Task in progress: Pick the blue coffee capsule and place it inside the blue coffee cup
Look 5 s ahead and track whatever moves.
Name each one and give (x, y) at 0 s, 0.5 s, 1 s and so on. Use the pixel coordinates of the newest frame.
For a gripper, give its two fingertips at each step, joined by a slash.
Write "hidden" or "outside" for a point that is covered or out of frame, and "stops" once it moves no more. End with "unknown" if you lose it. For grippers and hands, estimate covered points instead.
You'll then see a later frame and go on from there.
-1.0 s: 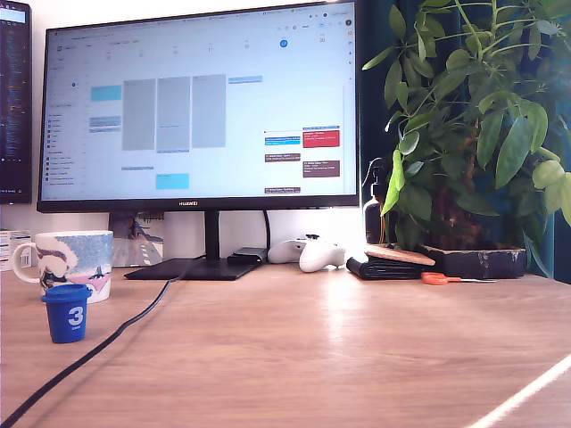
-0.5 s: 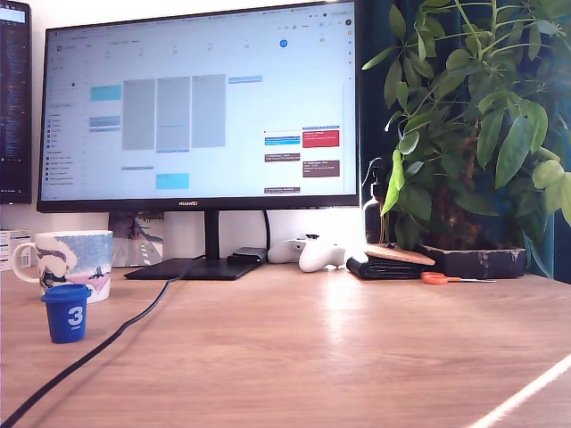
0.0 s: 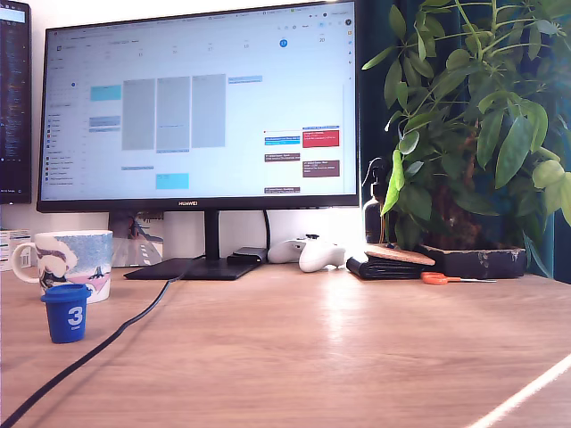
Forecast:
blue coffee capsule: (67, 313) (67, 313) (67, 313) (67, 313) (65, 312) (90, 262) (87, 196) (70, 201) hidden hidden hidden
gripper: outside outside/(14, 252) outside/(44, 294) (29, 317)/(80, 313) (75, 324)/(108, 321) (100, 275)/(120, 273) (113, 182)/(131, 180) (80, 199)/(98, 198) (81, 212)/(101, 210) (83, 208)/(109, 206) (64, 134)/(68, 134)

